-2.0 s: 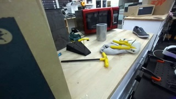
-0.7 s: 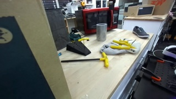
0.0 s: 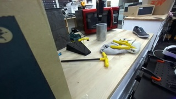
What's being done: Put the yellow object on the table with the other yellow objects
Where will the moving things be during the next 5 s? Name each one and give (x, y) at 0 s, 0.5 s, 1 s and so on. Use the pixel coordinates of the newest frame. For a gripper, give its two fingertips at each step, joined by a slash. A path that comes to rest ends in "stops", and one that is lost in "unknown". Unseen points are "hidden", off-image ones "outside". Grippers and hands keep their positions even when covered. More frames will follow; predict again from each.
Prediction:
small yellow T-handle hex key: (84, 42) (84, 42) (84, 42) (84, 42) (84, 42) (81, 38) (78, 35) (82, 29) (90, 25) (104, 24) (117, 23)
gripper: (98, 18)/(100, 21) (86, 23)/(90, 26) (80, 31)/(86, 33) (80, 36)/(86, 38) (83, 39)/(87, 40) (83, 40)/(84, 40) (78, 34)/(79, 34) (78, 26)/(79, 27) (91, 23)/(93, 23) (111, 20)/(113, 20) (121, 19)/(123, 19)

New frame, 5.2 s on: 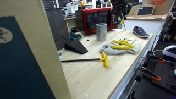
small yellow T-handle hex key: (123, 23) (131, 28) (137, 32) (135, 30) (134, 29) (135, 33) (136, 38) (136, 42) stops
gripper: (123, 20)/(125, 20) (129, 25)/(132, 24) (135, 30)/(138, 29) (136, 28)/(139, 27) (133, 26)/(135, 26) (130, 25)/(136, 25) (125, 25)/(139, 25) (122, 21)/(135, 22) (120, 17)/(133, 19) (124, 20)/(137, 21) (129, 29)/(141, 30)

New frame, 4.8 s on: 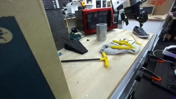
small yellow T-handle hex key: (136, 42) (136, 42) (136, 42) (136, 42) (136, 42) (136, 42) (136, 42) (137, 42) (136, 42) (135, 41) (135, 38)
medium yellow T-handle hex key: (131, 45) (131, 45) (131, 45) (131, 45) (131, 45) (131, 45) (131, 45) (131, 45) (130, 45) (130, 44) (125, 49)
gripper: (127, 25)/(140, 26) (130, 32)/(142, 34) (131, 32)/(143, 34) (131, 33)/(143, 34) (127, 34)/(140, 35) (127, 36)/(139, 36) (129, 38)/(140, 37) (133, 39)/(137, 39) (135, 38)/(136, 38) (134, 39)/(135, 39) (136, 35)/(137, 35)

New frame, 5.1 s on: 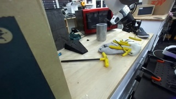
small yellow T-handle hex key: (135, 37) (130, 37) (126, 40) (124, 42) stops
gripper: (136, 35)/(137, 34) (134, 34)/(134, 34) (126, 39)/(127, 39) (122, 40)/(128, 38) (114, 34)/(124, 33) (110, 32)/(118, 33) (112, 29)/(117, 30) (111, 21)/(111, 20) (111, 13)/(110, 10) (113, 5)/(111, 1) (113, 2)/outside

